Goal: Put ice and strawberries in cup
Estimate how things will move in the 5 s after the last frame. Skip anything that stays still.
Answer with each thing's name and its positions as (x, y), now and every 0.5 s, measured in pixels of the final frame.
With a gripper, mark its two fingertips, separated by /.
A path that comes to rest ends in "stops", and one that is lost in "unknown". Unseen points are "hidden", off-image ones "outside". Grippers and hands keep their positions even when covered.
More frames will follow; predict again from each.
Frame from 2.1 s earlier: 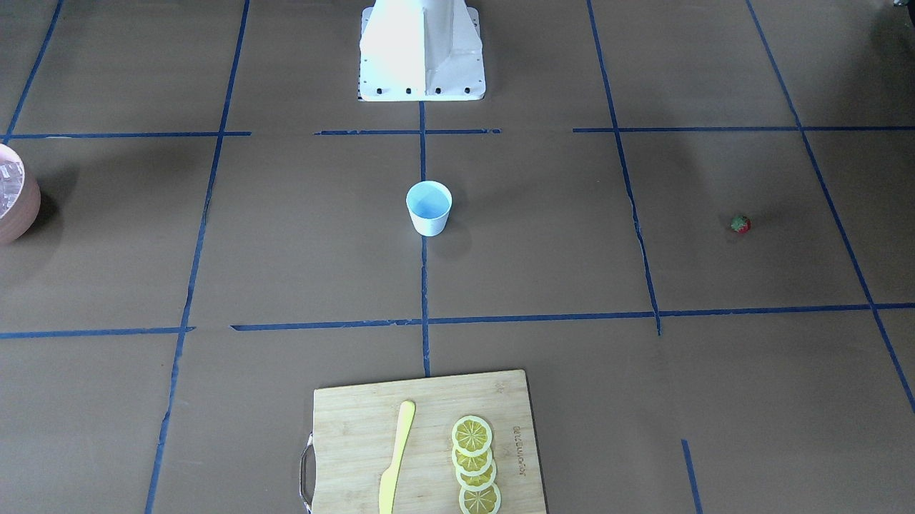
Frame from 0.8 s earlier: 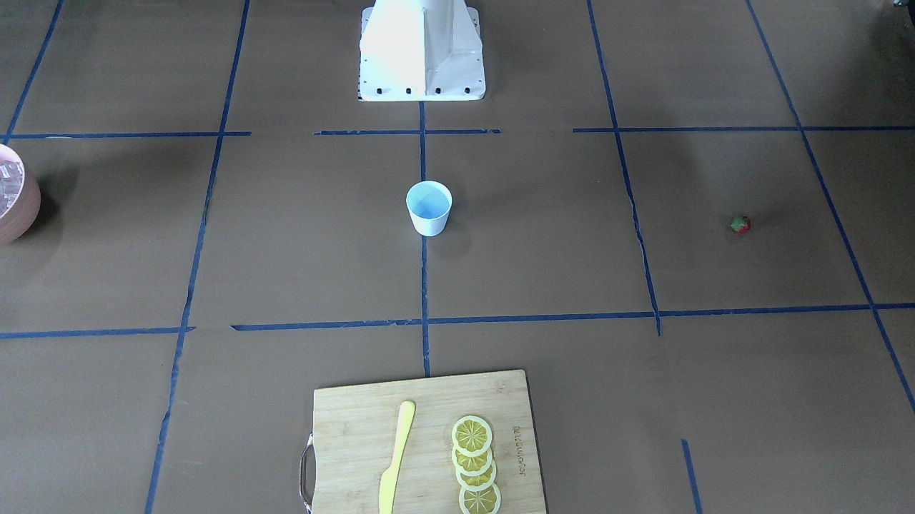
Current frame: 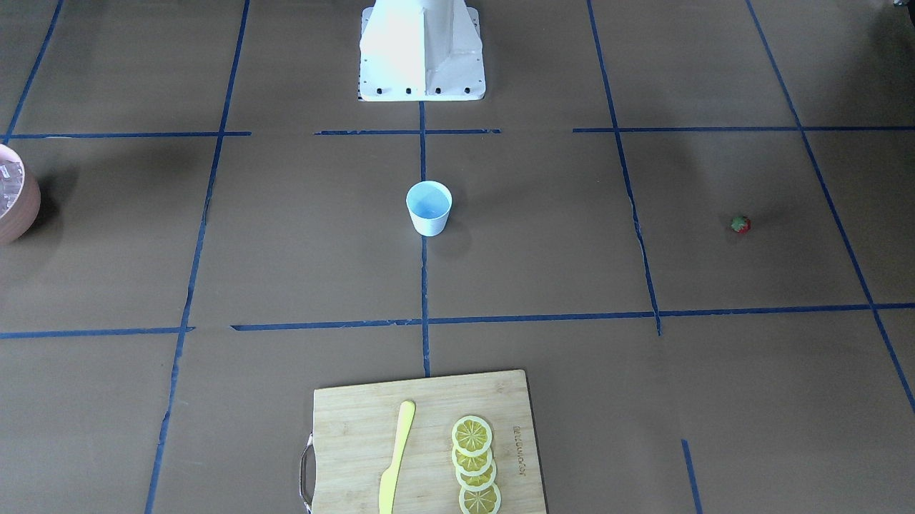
robot's right gripper: outside outside outside outside outside outside outside outside outside outside (127, 211)/(111, 216)

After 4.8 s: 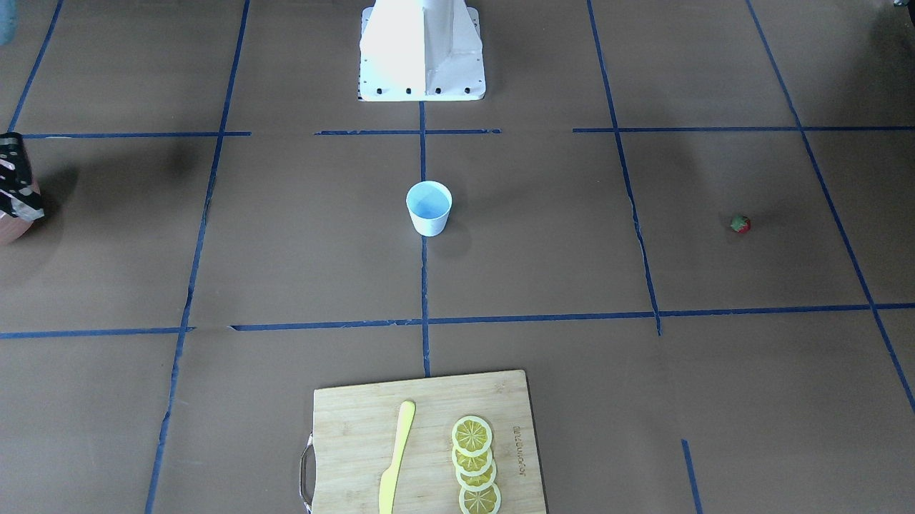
clear ice cube: (27, 213) (216, 200) (332, 192) (400, 188) hidden hidden hidden hidden hidden hidden hidden
robot's right gripper: (36, 204)/(20, 210) (235, 206)/(220, 210) (369, 189)/(356, 191) (427, 189)/(414, 190) (433, 189)/(421, 190) (436, 189)/(420, 190) (441, 188)/(415, 190) (454, 182)/(401, 187) (431, 177)/(374, 182) (289, 164)/(225, 175) (155, 154)/(85, 170)

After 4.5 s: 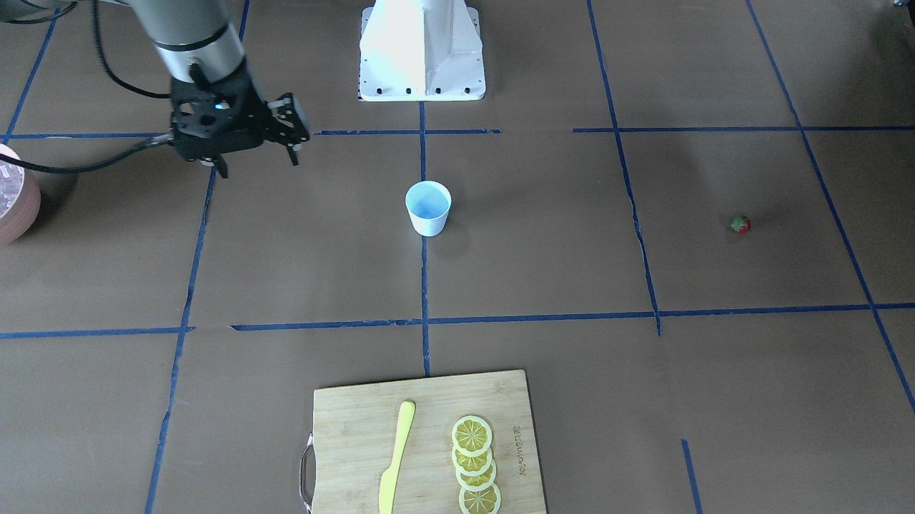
robot's right gripper: (294, 164)/(229, 175) (159, 154)/(89, 170) (41, 143)/outside (10, 156)/outside (0, 160)/outside outside outside outside outside outside outside

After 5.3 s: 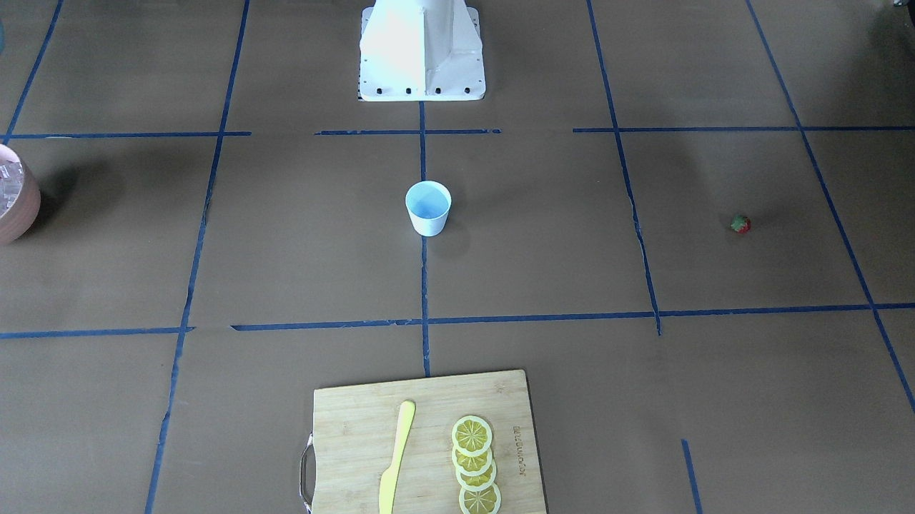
clear ice cube: hidden hidden hidden hidden hidden hidden hidden (27, 193) (135, 193) (240, 194) hidden
robot's right gripper: outside outside outside outside outside outside outside (21, 183)/(7, 191) (139, 198)/(124, 205) (294, 189)/(280, 194) (399, 190)/(387, 192)

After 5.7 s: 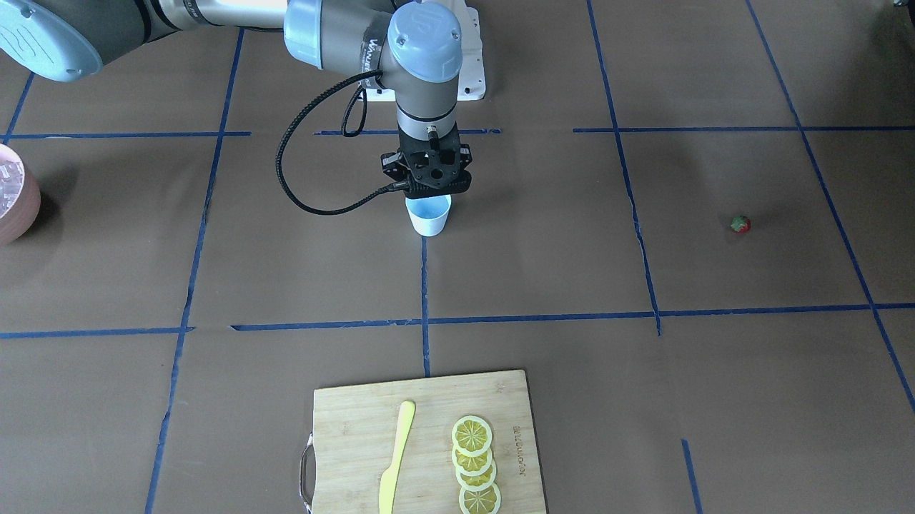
robot's right gripper: (434, 192)/(422, 194) (434, 194)/(422, 195) (437, 192)/(420, 195) (444, 190)/(412, 194) (455, 185)/(403, 192) (443, 181)/(389, 188) (336, 164)/(278, 173) (224, 162)/(161, 174) (109, 155)/(39, 170) (45, 160)/outside (13, 167)/outside

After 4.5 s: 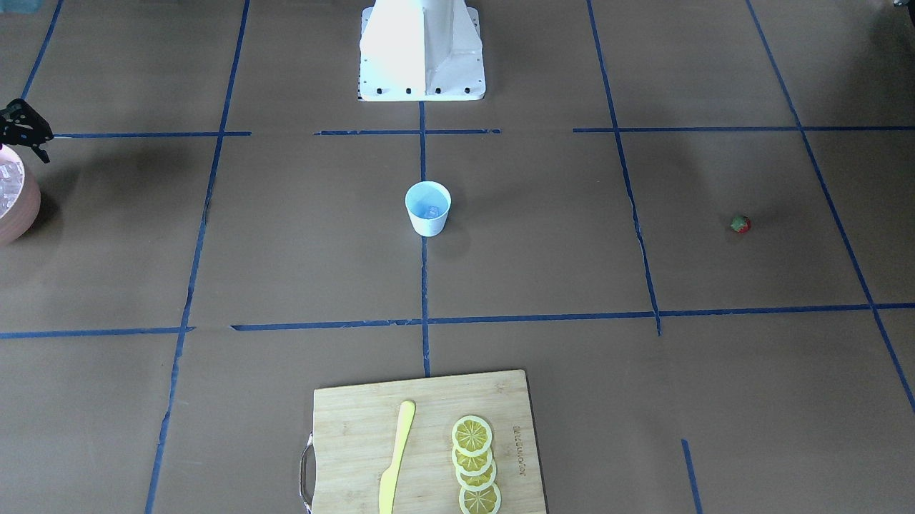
robot's right gripper: (46, 159)/outside (14, 167)/outside outside outside outside outside outside outside stops

